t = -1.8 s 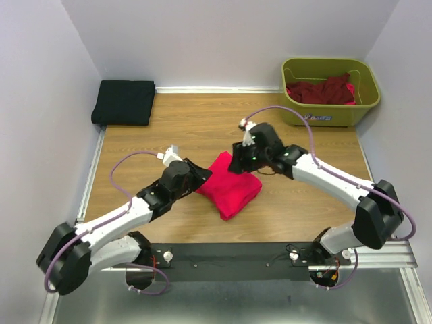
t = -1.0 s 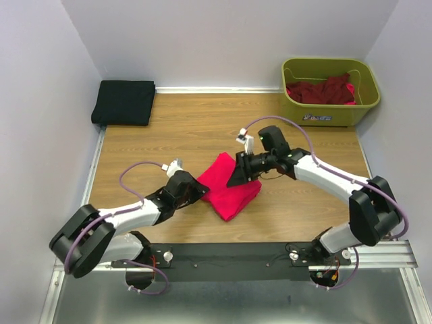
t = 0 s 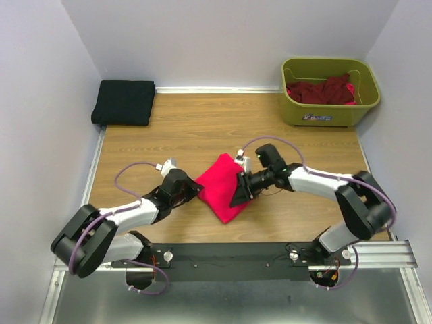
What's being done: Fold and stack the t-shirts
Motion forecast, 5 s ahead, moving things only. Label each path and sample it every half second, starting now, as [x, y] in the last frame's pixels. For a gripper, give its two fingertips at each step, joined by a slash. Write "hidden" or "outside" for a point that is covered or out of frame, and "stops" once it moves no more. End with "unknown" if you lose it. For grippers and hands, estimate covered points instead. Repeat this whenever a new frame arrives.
folded bright red t-shirt: [227, 188] [226, 189] [228, 190] [229, 189] [229, 189] [229, 190] [229, 191] [226, 190] [224, 191] [222, 197] [222, 197]
robot's left gripper: [202, 186]/[202, 186] [226, 153]/[227, 153] [234, 163]/[234, 163] [227, 152]/[229, 151] [209, 180]/[209, 180] [204, 184]/[204, 184] [204, 184]/[204, 184] [205, 167]/[206, 167] [215, 154]/[216, 154] [201, 142]/[212, 139] [198, 201]/[210, 195]
robot's right gripper: [230, 205]/[233, 203] [243, 177]/[246, 176] [249, 188]/[251, 189] [248, 167]/[251, 169] [234, 171]/[237, 173] [230, 163]/[232, 165] [218, 160]/[221, 162] [230, 162]/[234, 163] [243, 201]/[247, 201] [219, 193]/[224, 191] [233, 169]/[242, 166]

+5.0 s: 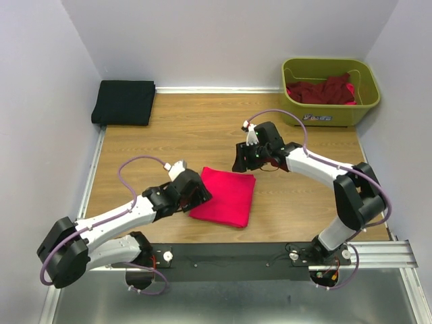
folded bright red t-shirt: [222, 197] [226, 196] [224, 191] [223, 186] [222, 184] [222, 184] [223, 184] [224, 184] stops
robot's left gripper: [198, 201]/[210, 195] [202, 206]/[206, 204] [201, 159]/[210, 156] [182, 156]/[195, 151] [162, 167]/[174, 160] [191, 188]/[199, 185] [202, 211]/[206, 210] [197, 198]/[206, 194] [162, 177]/[174, 169] [149, 175]/[163, 168] [150, 175]/[164, 167]
robot's right gripper: [233, 169]/[242, 166] [239, 180]/[247, 178] [240, 186]/[248, 186] [204, 182]/[210, 180] [192, 209]/[196, 209] [221, 188]/[225, 187] [251, 197]/[253, 198] [255, 186]/[259, 187] [210, 199]/[220, 191] [203, 213]/[210, 201] [210, 205]/[211, 203]

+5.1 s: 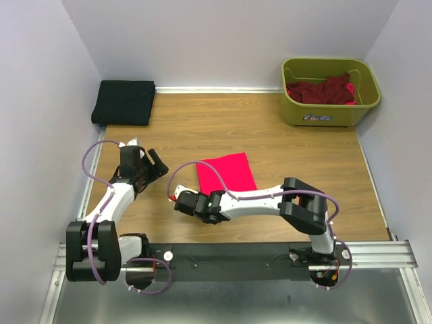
folded bright red t-shirt: [227, 182] [226, 180] [226, 181] [225, 181] [224, 181] [222, 174] [206, 145] [181, 116] [153, 100] [137, 91] [131, 96]
robot's left gripper: [154, 176]/[167, 168] [187, 185]/[198, 176] [198, 188]/[207, 177] [200, 190]/[209, 179] [205, 187]/[210, 180] [207, 179]/[207, 179] [191, 141]/[191, 141] [165, 105]/[165, 105] [140, 88]/[140, 88] [119, 78]/[119, 78] [114, 94]/[114, 94]
robot's right gripper: [211, 203]/[211, 203] [211, 193]/[211, 193] [213, 195]/[213, 195] [211, 193]/[211, 193] [209, 194]/[209, 194] [202, 205]/[213, 192] [223, 198]/[241, 184] [245, 186]/[266, 176] [248, 178]/[268, 168] stops

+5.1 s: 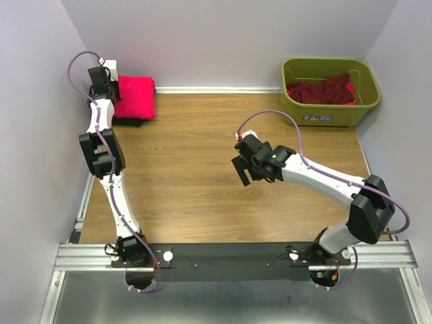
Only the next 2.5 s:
robot's left gripper: [113, 95]/[113, 95] [108, 93]/[108, 93] [97, 87]/[115, 87] [135, 84]/[154, 82] [103, 137]/[125, 128] [86, 170]/[103, 156]
robot's right gripper: [247, 177]/[268, 167] [248, 177]/[268, 167] [252, 171]/[274, 163] [310, 135]/[334, 142] [337, 140]/[363, 152] [346, 151]/[373, 163]

